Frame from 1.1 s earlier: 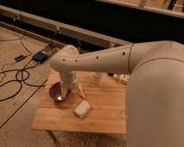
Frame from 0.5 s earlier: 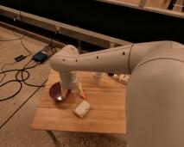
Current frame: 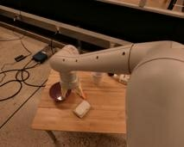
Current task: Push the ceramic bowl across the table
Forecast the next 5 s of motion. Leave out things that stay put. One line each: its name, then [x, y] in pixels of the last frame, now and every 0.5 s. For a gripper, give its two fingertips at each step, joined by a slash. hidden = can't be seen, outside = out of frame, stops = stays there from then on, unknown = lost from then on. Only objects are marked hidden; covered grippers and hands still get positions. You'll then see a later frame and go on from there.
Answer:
robot's right gripper: [65, 97]/[83, 95] [65, 97]/[83, 95] [65, 97]/[83, 95] [65, 97]/[83, 95] [65, 97]/[83, 95] [65, 97]/[83, 95] [65, 97]/[83, 95] [71, 97]/[88, 95] [74, 99]/[90, 97] [73, 101]/[89, 98] [71, 99]/[86, 97]

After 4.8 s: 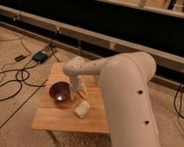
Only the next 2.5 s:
purple ceramic bowl: [60, 92] [55, 90] [49, 86] [45, 81] [44, 91] hidden
robot's right gripper: [73, 100]/[87, 98] [66, 99]/[80, 96] [56, 99]/[70, 95] [47, 95]/[61, 90] [40, 92]/[52, 85] [38, 88]/[50, 81]

